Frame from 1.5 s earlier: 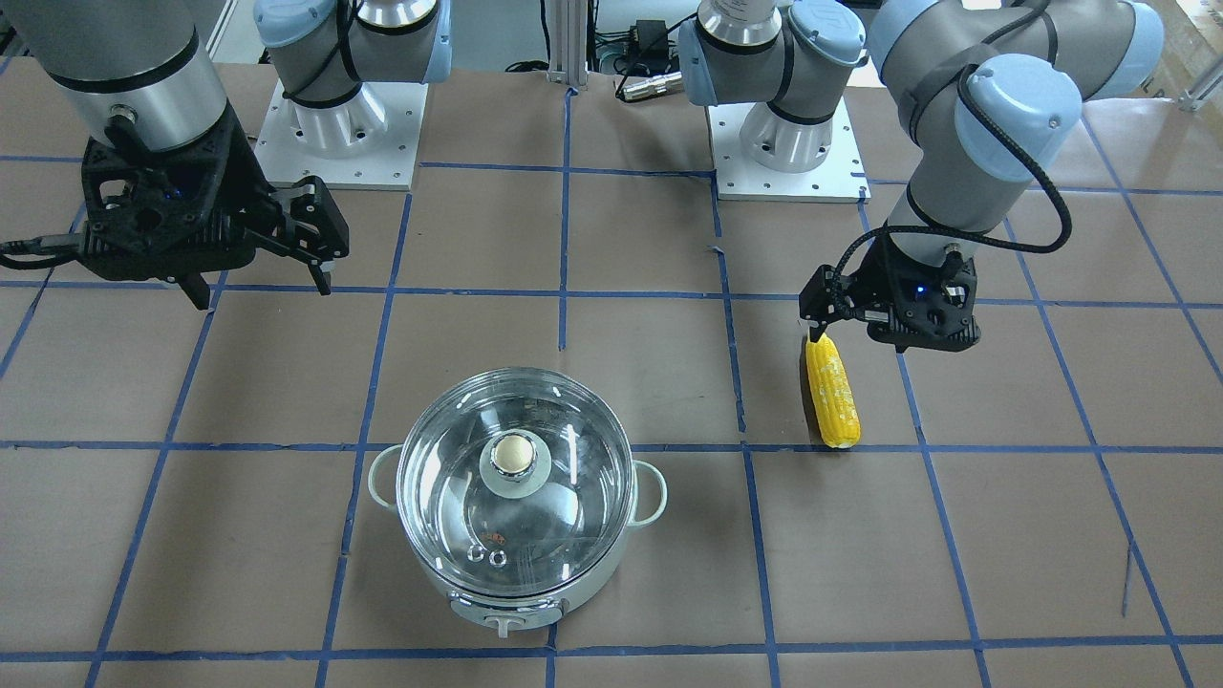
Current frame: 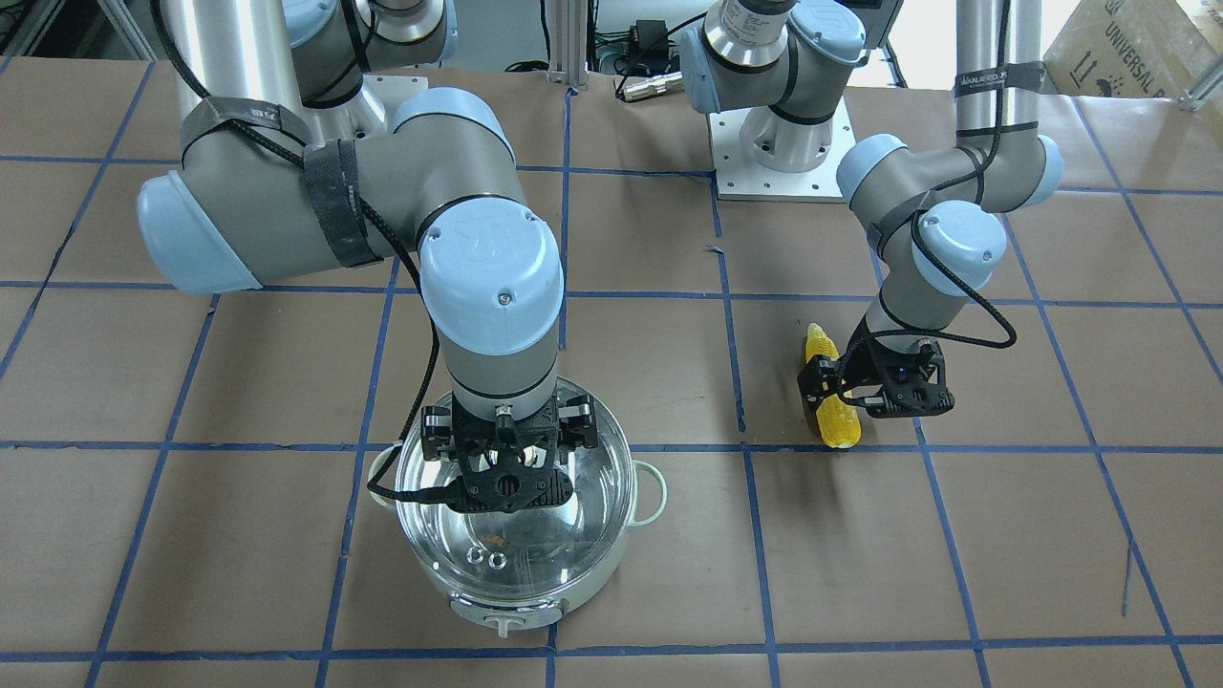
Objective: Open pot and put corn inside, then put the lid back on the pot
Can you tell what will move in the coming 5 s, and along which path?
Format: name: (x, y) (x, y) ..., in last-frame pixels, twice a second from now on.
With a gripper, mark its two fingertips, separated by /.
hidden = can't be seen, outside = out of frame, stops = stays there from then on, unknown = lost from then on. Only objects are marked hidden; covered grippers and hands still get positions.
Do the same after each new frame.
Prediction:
glass pot lid: (514, 478) (514, 478) (500, 480) (462, 485) (423, 491) (331, 437) (235, 378) (209, 365) stops
yellow corn cob: (831, 388) (832, 388) (841, 375) (863, 340) (885, 305) (840, 298) (789, 294) (676, 379) (543, 494) (520, 511) (517, 509)
robot's left gripper: (878, 401)/(814, 405) (872, 409)/(811, 413) (861, 412)/(837, 415) (896, 383)/(878, 386) (907, 342)/(890, 344) (888, 310)/(869, 313) (839, 316)/(820, 318) (662, 397)/(641, 399) (530, 477)/(510, 479) (523, 490)/(504, 492) (536, 509)/(496, 514)
robot's right gripper: (558, 457)/(469, 463) (559, 458)/(473, 463) (557, 472)/(478, 476) (533, 480)/(486, 483) (459, 482)/(404, 483) (270, 430)/(208, 431) (233, 350)/(176, 348) (221, 352)/(166, 350) stops

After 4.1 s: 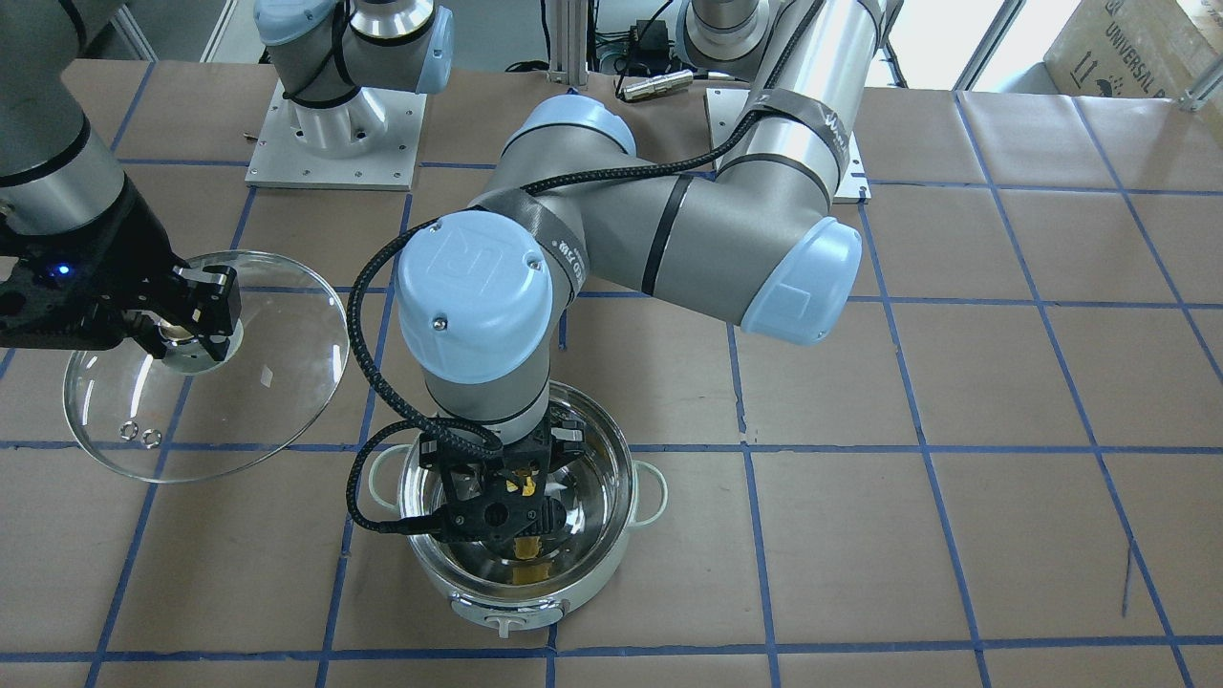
glass pot lid: (206, 367) (206, 367) (206, 367) (205, 368) (262, 390) (387, 435) (464, 459) (505, 468) (512, 470) (513, 474) (515, 479)
robot's left gripper: (523, 480)/(503, 482) (526, 492)/(507, 494) (535, 514)/(494, 519) (580, 522)/(487, 534) (728, 516)/(634, 514) (858, 415)/(769, 410) (882, 320)/(795, 318) (893, 293)/(803, 293) (902, 277)/(810, 281) stops
robot's right gripper: (221, 354)/(167, 353) (221, 355)/(167, 353) (221, 355)/(167, 353) (221, 356)/(166, 354) (211, 372)/(153, 371) (357, 427)/(300, 428) (518, 459)/(467, 463) (532, 463)/(484, 467) (532, 459)/(486, 463) (536, 471)/(491, 475) (537, 479)/(491, 483)

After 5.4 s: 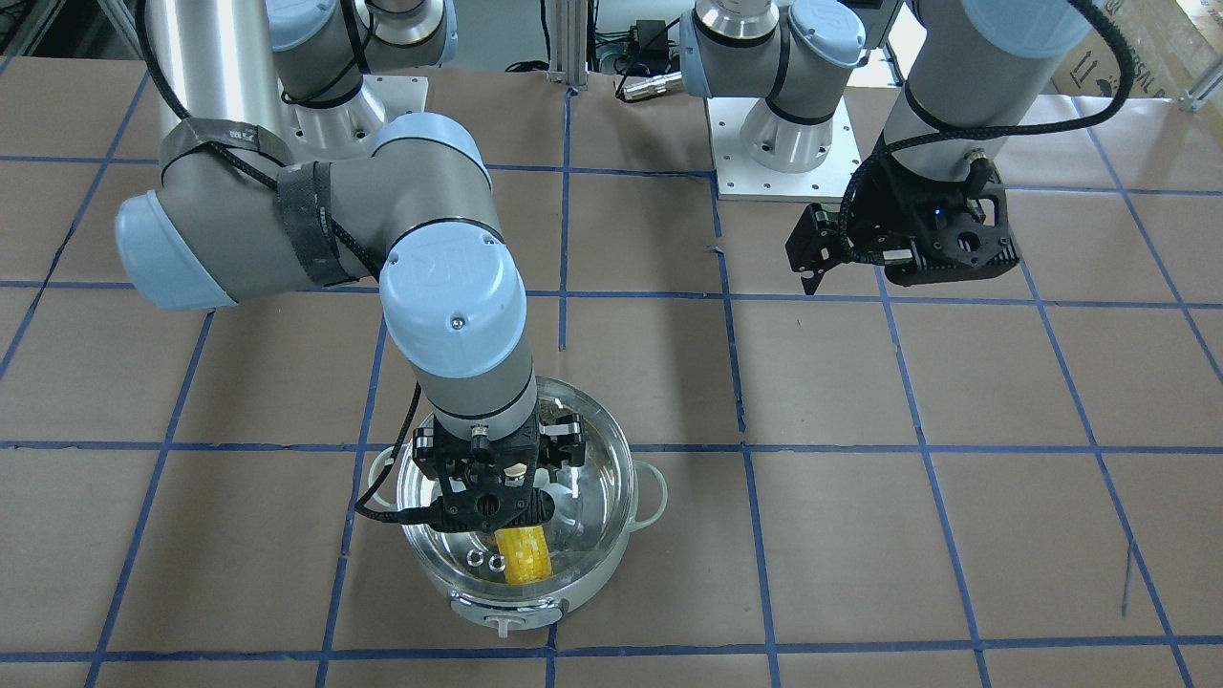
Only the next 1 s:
robot's right gripper: (546, 476)/(476, 481) (512, 473)/(418, 482) (363, 376)/(255, 393)

